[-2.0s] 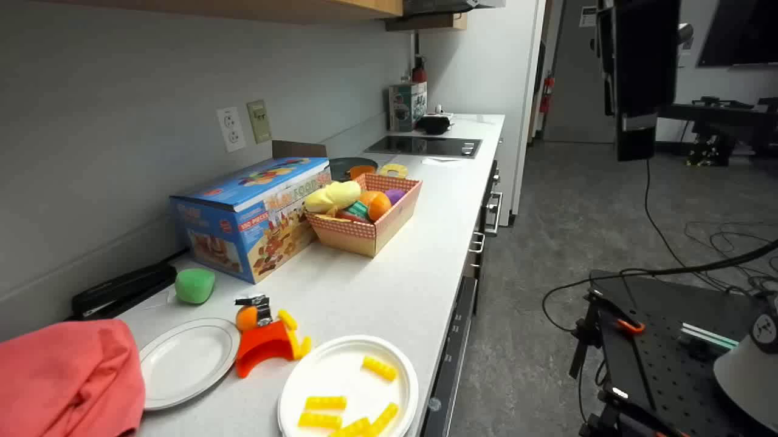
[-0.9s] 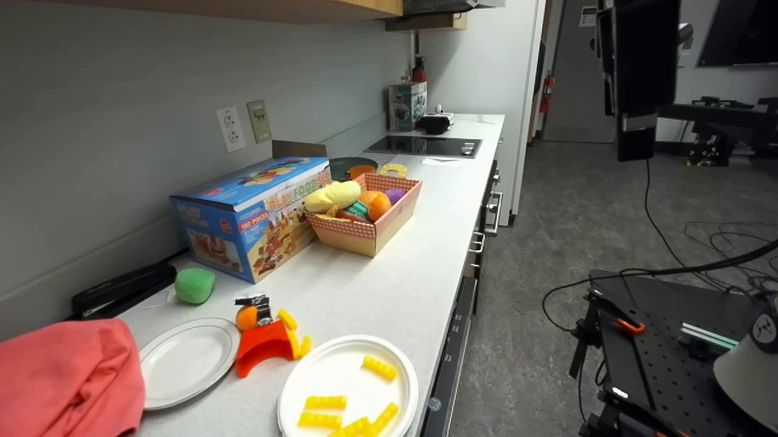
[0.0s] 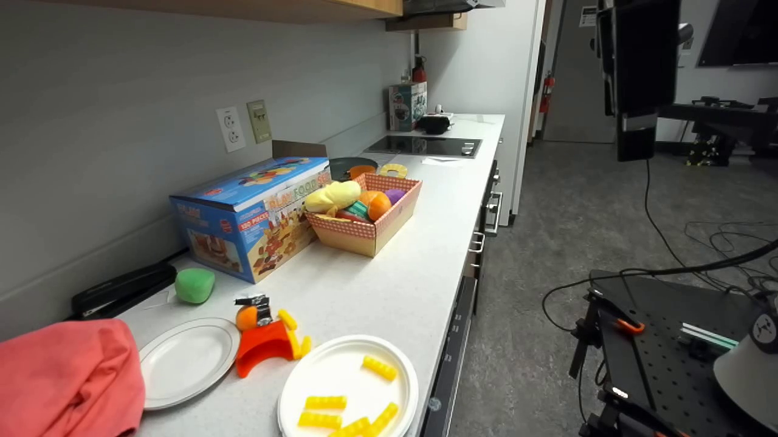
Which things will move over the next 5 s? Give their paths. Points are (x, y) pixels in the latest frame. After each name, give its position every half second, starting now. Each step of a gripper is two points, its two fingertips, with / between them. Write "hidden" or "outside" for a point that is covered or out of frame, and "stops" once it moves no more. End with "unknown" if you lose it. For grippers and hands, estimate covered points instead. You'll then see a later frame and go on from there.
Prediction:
robot gripper: (635, 158)/(630, 119) (635, 158)/(630, 119) (635, 158)/(630, 119) (635, 158)/(630, 119) (635, 158)/(630, 119) (635, 158)/(630, 119) (635, 158)/(630, 119) (632, 155)/(627, 116) (612, 132)/(611, 96) (564, 62)/(576, 32) (514, 35)/(541, 9)

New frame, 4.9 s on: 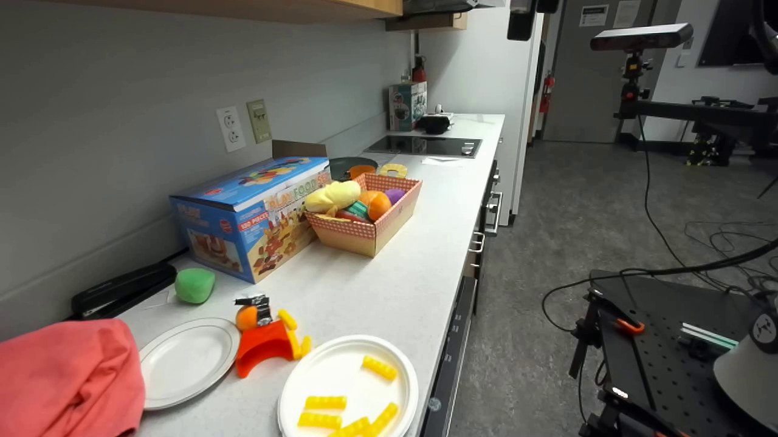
robot gripper: (519, 39)/(546, 11) (486, 12)/(513, 0) (486, 15)/(513, 0) outside outside outside outside outside outside outside outside

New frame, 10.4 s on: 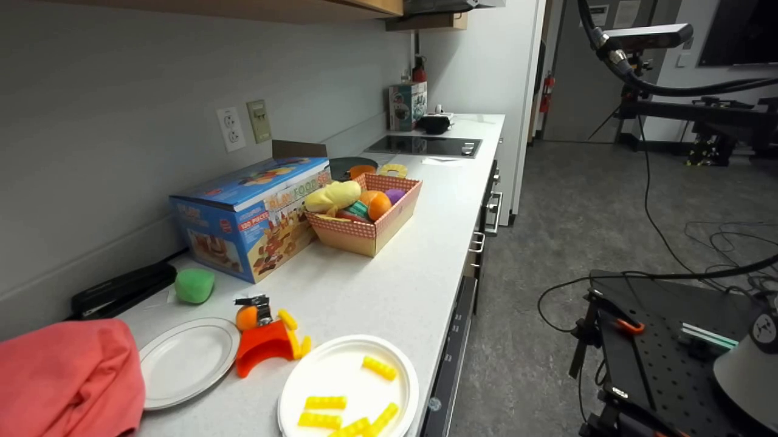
wooden cabinet door: (382, 4) (390, 4) (399, 4) (405, 4) stops

